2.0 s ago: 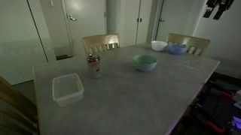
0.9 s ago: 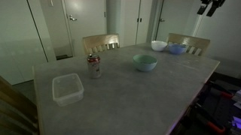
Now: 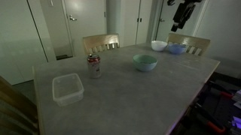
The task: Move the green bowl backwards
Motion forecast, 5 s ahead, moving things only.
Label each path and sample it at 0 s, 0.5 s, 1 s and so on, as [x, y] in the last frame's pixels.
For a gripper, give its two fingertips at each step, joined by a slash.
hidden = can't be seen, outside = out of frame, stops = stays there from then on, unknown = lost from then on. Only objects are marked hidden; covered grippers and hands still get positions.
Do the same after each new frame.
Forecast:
gripper: [180, 28]/[174, 30] [178, 28]/[170, 32] [179, 31]/[164, 37] [174, 34]/[159, 39] [168, 36]/[153, 38] [169, 47]/[154, 48] [168, 51]/[153, 52] [166, 53]/[150, 50] [166, 56]/[151, 53] [164, 59]/[150, 57] [162, 64]/[152, 62]

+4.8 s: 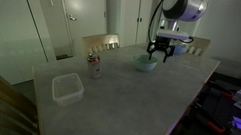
green bowl: [145, 63] [146, 63] [145, 63] [142, 62] [138, 59] [133, 57] [129, 55] [126, 53] [124, 52] [122, 52] [119, 51]
gripper: [163, 62]/[150, 59] [161, 66]/[155, 65] [157, 64]/[156, 64] [154, 64]/[153, 63] [152, 63]/[151, 63] [148, 62]/[147, 62] [138, 58]/[138, 58] [134, 55]/[134, 55] [134, 55]/[133, 54] [130, 54]/[130, 54] [126, 54]/[125, 54]

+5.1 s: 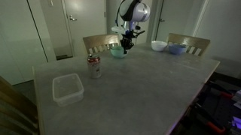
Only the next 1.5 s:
gripper: [125, 54]/[125, 54] [128, 55]/[125, 54] [132, 53]/[125, 50] [138, 45]/[128, 44]

